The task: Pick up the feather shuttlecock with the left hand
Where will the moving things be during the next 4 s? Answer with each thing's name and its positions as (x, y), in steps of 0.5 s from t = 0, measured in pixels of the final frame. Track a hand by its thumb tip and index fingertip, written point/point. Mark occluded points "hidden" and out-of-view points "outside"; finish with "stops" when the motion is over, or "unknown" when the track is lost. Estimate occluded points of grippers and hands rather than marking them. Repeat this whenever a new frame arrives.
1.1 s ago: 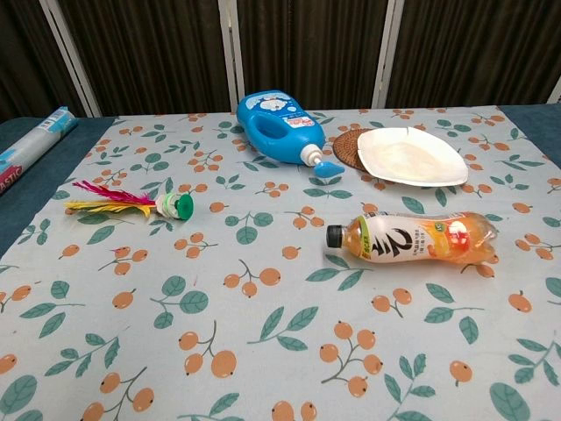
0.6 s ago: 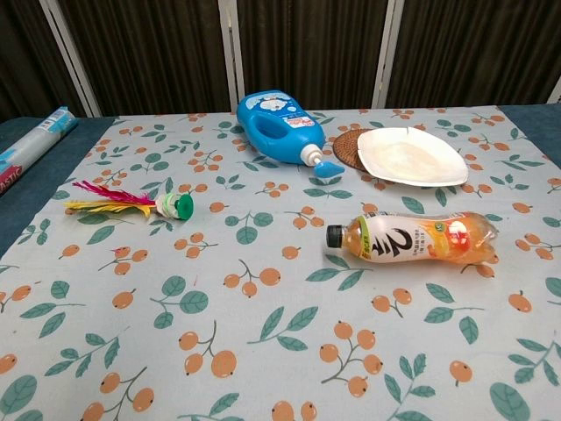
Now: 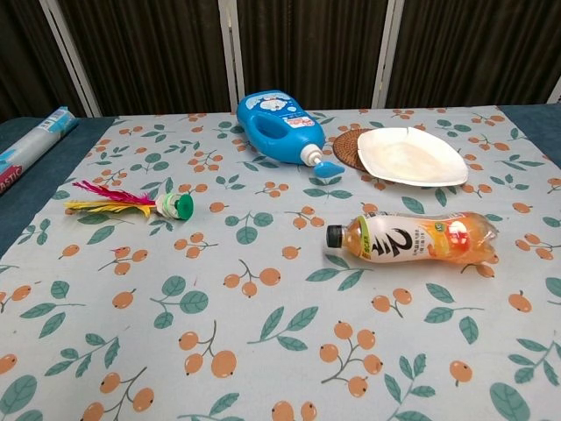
feather shuttlecock: (136, 203) (136, 203) (136, 203) (136, 203) (136, 203) (136, 203) (134, 202) (146, 193) (166, 179)
left robot hand: outside (0, 160)/(9, 137) (58, 186)/(67, 166) (82, 193)/(89, 175) (87, 195)/(91, 182) (86, 193)/(89, 185) (85, 190)/(87, 184) (113, 160)/(116, 154) (161, 114)/(165, 108)

